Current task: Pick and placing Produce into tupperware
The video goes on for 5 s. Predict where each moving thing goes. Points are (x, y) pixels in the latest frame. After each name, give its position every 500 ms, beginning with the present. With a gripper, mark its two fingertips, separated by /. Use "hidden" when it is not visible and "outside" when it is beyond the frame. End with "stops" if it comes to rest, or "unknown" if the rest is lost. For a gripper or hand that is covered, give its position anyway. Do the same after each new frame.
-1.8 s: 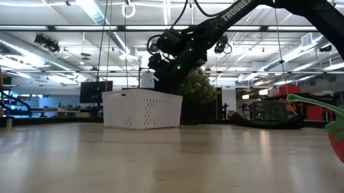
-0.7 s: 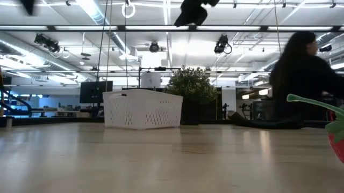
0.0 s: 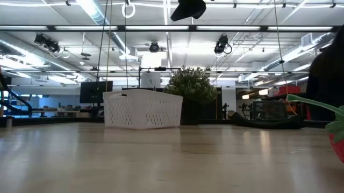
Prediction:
robot's left gripper: outside outside outside outside outside outside (113, 56)/(113, 56) (131, 93)/(131, 93) (130, 103)/(132, 102) (144, 84)/(147, 83) (163, 34)/(165, 31)
robot's right gripper: (180, 2)/(172, 18) (178, 4)/(171, 19) (178, 5)/(171, 20) (180, 10)/(173, 25) (180, 10)/(173, 25) (177, 7)/(170, 22) (194, 19)/(187, 35) (192, 18)/(184, 33) (192, 17)/(184, 33) (262, 60)/(250, 78) (316, 94)/(320, 88)

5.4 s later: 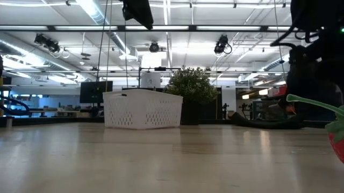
robot's left gripper: (152, 29)/(152, 24) (150, 23)/(150, 17) (150, 23)/(151, 18) (133, 29)/(134, 27) (92, 18)/(92, 18) (86, 1)/(86, 1) (85, 1)/outside outside outside (4, 76)/outside outside
robot's right gripper: outside outside outside outside (204, 56)/(206, 58) (152, 80)/(154, 81) (136, 95)/(141, 97) (168, 51)/(172, 59) outside/(240, 1) outside/(251, 4) outside/(236, 13)

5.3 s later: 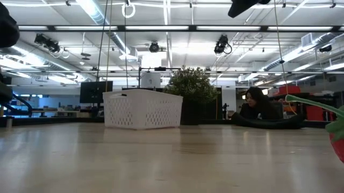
small red fruit: hidden hidden hidden hidden (57, 80) (140, 33) hidden hidden hidden hidden hidden
robot's left gripper: outside outside outside outside (97, 40)/(93, 34) (141, 69)/(142, 68) (139, 101)/(141, 101) (151, 91)/(154, 89) (151, 90)/(155, 89) (152, 89)/(156, 87) (154, 88)/(157, 86)
robot's right gripper: (236, 2)/(232, 16) (236, 3)/(232, 16) (236, 3)/(232, 16) (236, 3)/(232, 16) (236, 3)/(231, 16) (233, 4)/(228, 16) (235, 2)/(230, 17) (308, 28)/(268, 55) outside/(267, 42) (324, 84)/(266, 101) outside/(310, 144)

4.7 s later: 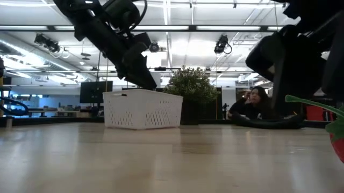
strawberry with green stem: (338, 134) (341, 134) hidden hidden hidden hidden (221, 88) (168, 82) hidden hidden hidden
robot's left gripper: (153, 89)/(157, 87) (155, 86)/(159, 83) (169, 64)/(173, 59) (165, 69)/(169, 65) (164, 70)/(168, 66) (164, 70)/(168, 66) (165, 59)/(169, 54) outside (143, 5)/outside (143, 7)/(144, 2) (142, 8)/(143, 3)
robot's right gripper: (343, 98)/(284, 115) (339, 148)/(316, 149) (307, 119)/(295, 122) outside/(313, 120) outside/(340, 135) (342, 135)/(341, 135) (203, 78)/(203, 78) (149, 51)/(149, 51) (148, 85)/(149, 85) (156, 61)/(160, 64) (289, 6)/(283, 18)

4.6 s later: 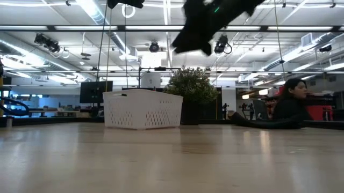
small red fruit with thin stem: hidden hidden hidden hidden hidden hidden (228, 70) (163, 81) hidden hidden hidden
robot's left gripper: (143, 7)/(144, 2) (142, 8)/(143, 3) (143, 12)/(145, 8) (145, 17)/(146, 13) (145, 17)/(146, 14) (145, 17)/(146, 14) (147, 15)/(148, 12) (146, 15)/(147, 12) (143, 18)/(144, 16) (141, 20)/(142, 18) (129, 26)/(130, 23)
robot's right gripper: (169, 47)/(172, 52) (339, 8)/(325, 23) outside outside outside outside (203, 46)/(203, 46) (155, 64)/(156, 65) (140, 75)/(143, 76) (251, 15)/(248, 27) outside

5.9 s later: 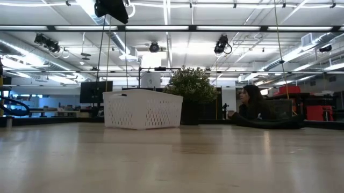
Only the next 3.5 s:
robot's left gripper: (127, 23)/(128, 19) (128, 22)/(128, 19) (128, 22)/(128, 19) (127, 22)/(128, 19) (91, 53)/(93, 51) (102, 96)/(105, 93) (113, 121)/(118, 120) (116, 121)/(123, 122)
robot's right gripper: outside outside outside (261, 90)/(260, 89) (225, 89)/(226, 87) (224, 88)/(225, 87) (221, 86)/(222, 85) (219, 85)/(221, 84)

